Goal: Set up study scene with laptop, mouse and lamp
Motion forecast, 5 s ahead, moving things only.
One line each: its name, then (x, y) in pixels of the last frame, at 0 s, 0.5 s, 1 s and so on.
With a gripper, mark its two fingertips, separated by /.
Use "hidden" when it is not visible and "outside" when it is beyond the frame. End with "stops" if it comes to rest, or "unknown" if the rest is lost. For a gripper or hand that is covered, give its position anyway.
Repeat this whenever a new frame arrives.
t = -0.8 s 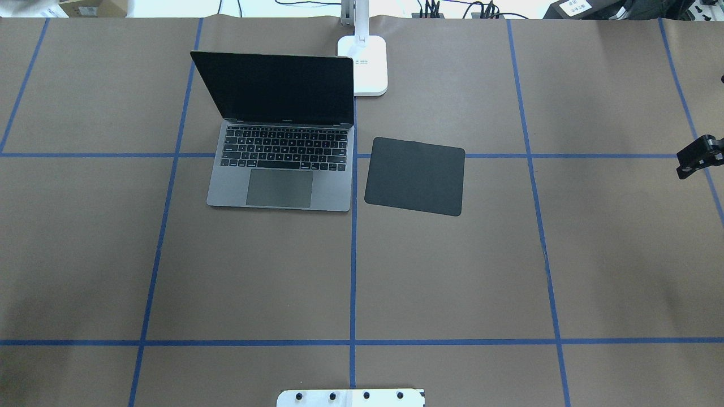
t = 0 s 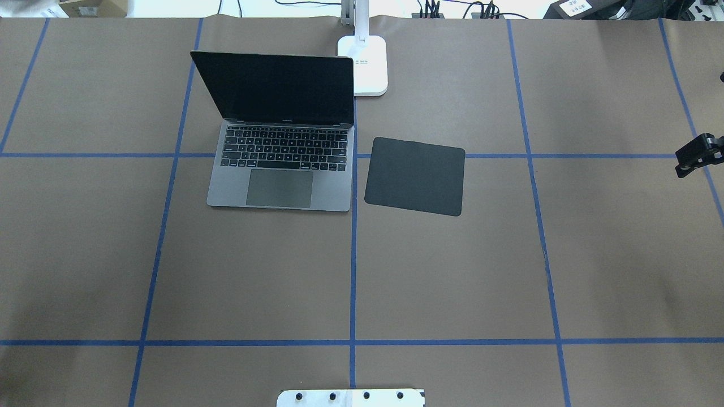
white computer mouse: hidden hidden (18, 393) (97, 366) (232, 297) (330, 239) (388, 198) (400, 177) (399, 170) stops
robot's left gripper: outside outside (19, 397)/(48, 399) (127, 339)/(157, 338) (236, 280)/(268, 278) (319, 230)/(351, 228) (373, 193)/(402, 191) (387, 171)/(414, 169) (387, 161)/(417, 158) (385, 157)/(426, 155) (346, 162)/(389, 163)
robot's right gripper: (679, 173)/outside (679, 172)/outside (684, 171)/outside (718, 174)/outside outside outside outside outside outside outside outside

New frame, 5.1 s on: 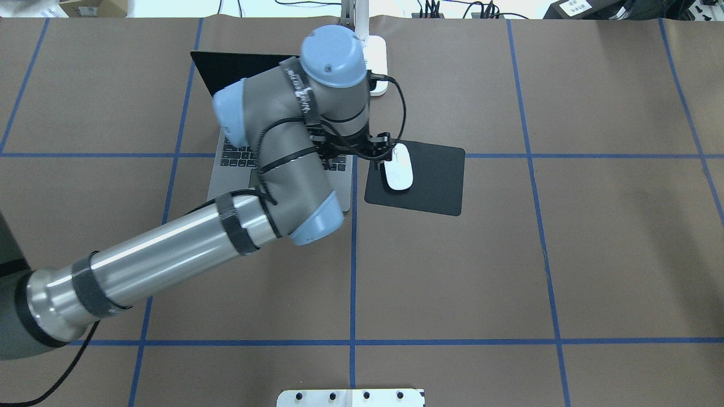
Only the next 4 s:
robot's left gripper: (327, 162)/(370, 164) (192, 153)/(234, 164) (23, 140)/(64, 159) outside outside outside outside stops

